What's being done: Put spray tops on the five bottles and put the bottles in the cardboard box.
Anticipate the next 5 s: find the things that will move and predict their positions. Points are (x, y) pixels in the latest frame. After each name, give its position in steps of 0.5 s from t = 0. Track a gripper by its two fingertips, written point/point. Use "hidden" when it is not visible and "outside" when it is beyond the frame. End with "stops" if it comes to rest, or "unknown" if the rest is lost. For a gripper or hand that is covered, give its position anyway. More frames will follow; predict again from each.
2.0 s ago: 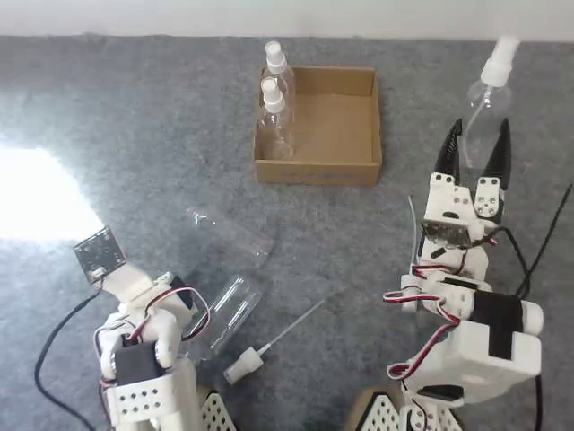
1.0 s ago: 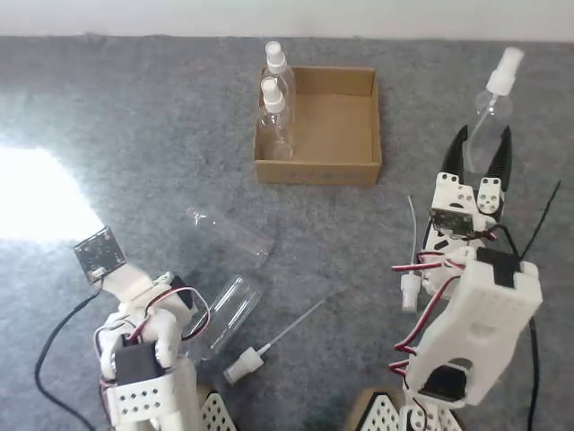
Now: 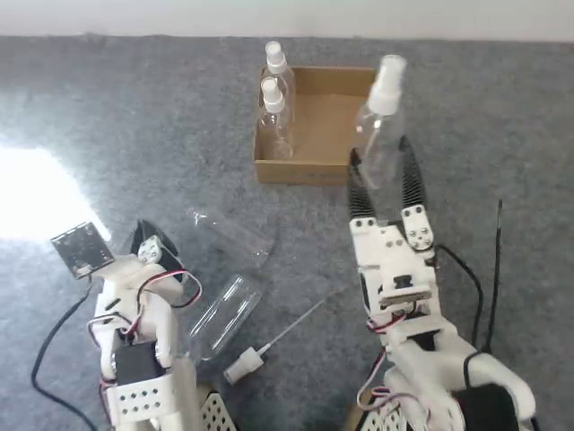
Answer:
clear plastic bottle: (378, 147) (314, 162) (273, 185) (274, 184) (246, 208) (230, 229) (226, 231) (225, 234) (201, 247) (171, 262) (156, 270)
white spray top with tube: (384, 96) (309, 110) (247, 149) (247, 150) (216, 179) (194, 202) (191, 206) (189, 210) hidden hidden (267, 404)
left gripper: (138, 221)/(143, 219) (120, 185)/(126, 184) (141, 192)/(187, 188) (138, 206)/(224, 208) (162, 213)/(252, 229) (175, 218)/(257, 237) (185, 224)/(254, 241) (183, 227)/(252, 240) (186, 225)/(243, 236) (191, 222)/(233, 232) (173, 218)/(212, 225)
right gripper: (353, 148)/(404, 136) (291, 170)/(339, 145) (252, 201)/(292, 168) (253, 200)/(294, 167) (227, 227)/(265, 188) (209, 247)/(246, 204) (206, 250)/(242, 208) (204, 253)/(239, 210) (205, 254)/(239, 209) (208, 253)/(240, 205) (220, 249)/(250, 205)

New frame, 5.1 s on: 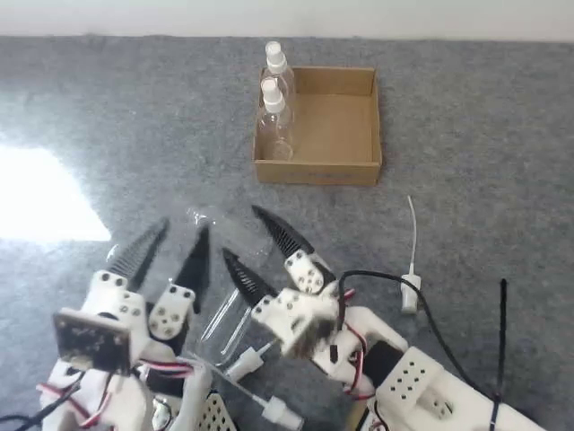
clear plastic bottle: (231, 234) (231, 234) (231, 234) (231, 234) (231, 234) (231, 234) (231, 234) (242, 238) (259, 245) (272, 250) (276, 253)
left gripper: (168, 217)/(207, 224) (110, 220)/(146, 212) (82, 233)/(112, 219) (73, 238)/(102, 222) stops
right gripper: (222, 248)/(252, 205) (243, 235)/(274, 196) (224, 245)/(255, 201) (206, 250)/(236, 207) (201, 251)/(228, 214) (201, 249)/(226, 216) (211, 249)/(232, 218) (223, 252)/(241, 222) (237, 255)/(251, 226) (246, 259)/(257, 229) (247, 263)/(258, 232)

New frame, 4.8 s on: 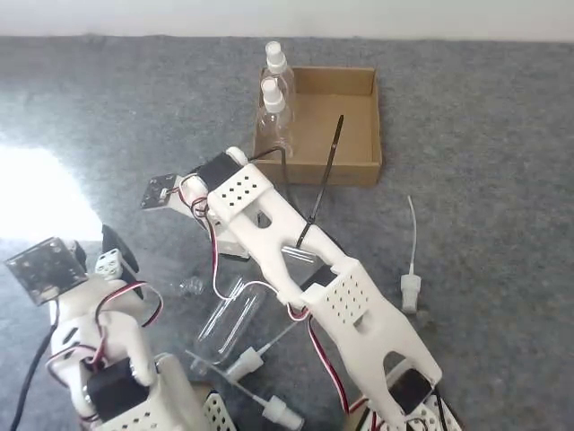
clear plastic bottle: (276, 252) (276, 254) hidden hidden hidden (397, 227) (413, 225) (422, 223) stops
left gripper: (75, 240)/(103, 224) (75, 240)/(103, 224) (76, 241)/(103, 225) (88, 237)/(116, 223) (108, 229)/(138, 218) (141, 222)/(173, 220) (175, 224)/(206, 229) (201, 236)/(229, 247) (235, 262)/(258, 278) (247, 321)/(264, 351) (261, 330)/(274, 349)
right gripper: (248, 261)/(258, 231) (247, 267)/(258, 233) (242, 249)/(256, 216) (270, 241)/(294, 212) (321, 240)/(360, 217) (360, 224)/(411, 210) (389, 195)/(441, 195) (403, 187)/(453, 190) stops

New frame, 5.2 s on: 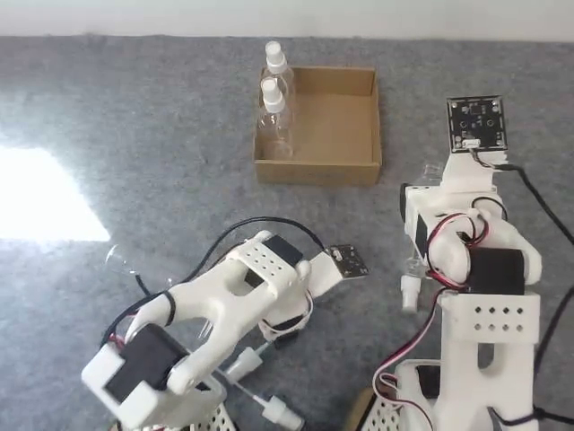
clear plastic bottle: (153, 271) (150, 272) (146, 273) (144, 275) (143, 278) (141, 282) (133, 300) (126, 317) (115, 331) (106, 335) (106, 335)
white spray top with tube: (261, 352) hidden hidden hidden hidden (128, 223) (128, 230) (128, 237) stops
left gripper: (267, 333)/(278, 348) (246, 300)/(255, 310) (225, 267)/(231, 272) (189, 238)/(195, 239) (134, 216)/(143, 212) (94, 204)/(115, 191) (94, 208)/(122, 209) (93, 213)/(128, 228) (95, 219)/(131, 247) (103, 225)/(130, 255) (114, 227)/(132, 251)

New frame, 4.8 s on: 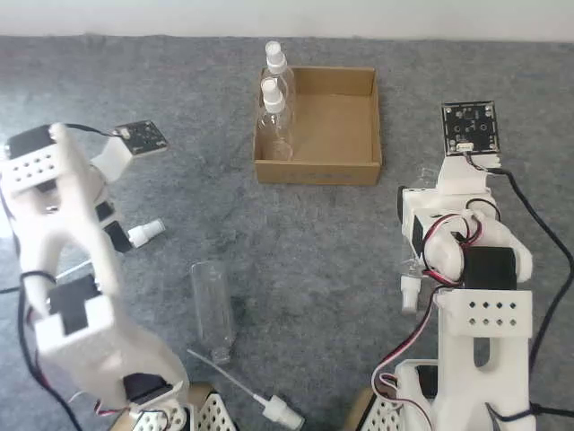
clear plastic bottle: (421, 224) (421, 224) (421, 224) (421, 224) (383, 222) (348, 214) (296, 205) (276, 206) (265, 209) (254, 212) (251, 217)
white spray top with tube: (127, 242) (130, 243) (133, 244) (133, 242) (126, 215) (99, 164) hidden hidden hidden (176, 85) (181, 97)
left gripper: (109, 226)/(128, 251) (122, 228)/(139, 251) (134, 229)/(147, 250) (143, 233)/(151, 252) (135, 208)/(143, 227) (115, 158)/(123, 178) (80, 113)/(94, 121) (97, 91)/(114, 93) (126, 76)/(147, 73) (156, 60)/(180, 53) (167, 71)/(193, 63)
right gripper: (400, 189)/(450, 192) (400, 189)/(450, 192) (400, 189)/(450, 192) (400, 189)/(450, 192) (352, 196)/(400, 185) (312, 192)/(358, 176) (264, 197)/(303, 169) (245, 201)/(281, 171) (234, 206)/(267, 175) (224, 210)/(254, 179) (220, 217)/(249, 184)

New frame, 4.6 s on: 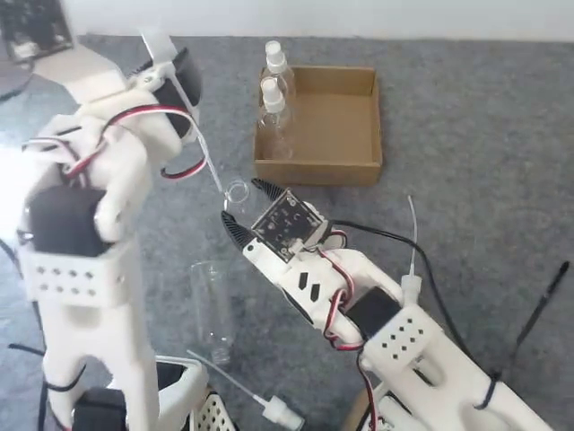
clear plastic bottle: (252, 213) (251, 219) (249, 224) (251, 227) (266, 218) (265, 219) (292, 193) (319, 167) (345, 141) (344, 107) (342, 74)
white spray top with tube: (176, 85) (183, 100) (189, 115) (202, 133) (239, 160) (248, 187) (278, 159) (309, 132) (339, 104) (340, 71) (341, 38)
left gripper: (161, 57)/(187, 48) (169, 74)/(194, 66) (176, 92)/(202, 84) (190, 112)/(216, 105) (228, 141)/(255, 139) (235, 163)/(268, 166) (203, 175)/(244, 169) (171, 187)/(220, 173) (139, 198)/(196, 176) (131, 201)/(187, 177) (123, 204)/(178, 178)
right gripper: (222, 211)/(251, 180) (220, 218)/(249, 186) (218, 225)/(246, 192) (219, 229)/(247, 195) (236, 221)/(263, 186) (236, 220)/(264, 185) (262, 187)/(295, 158) (287, 154)/(326, 131) (313, 121)/(357, 103) (316, 86)/(358, 72) (319, 50)/(360, 40)

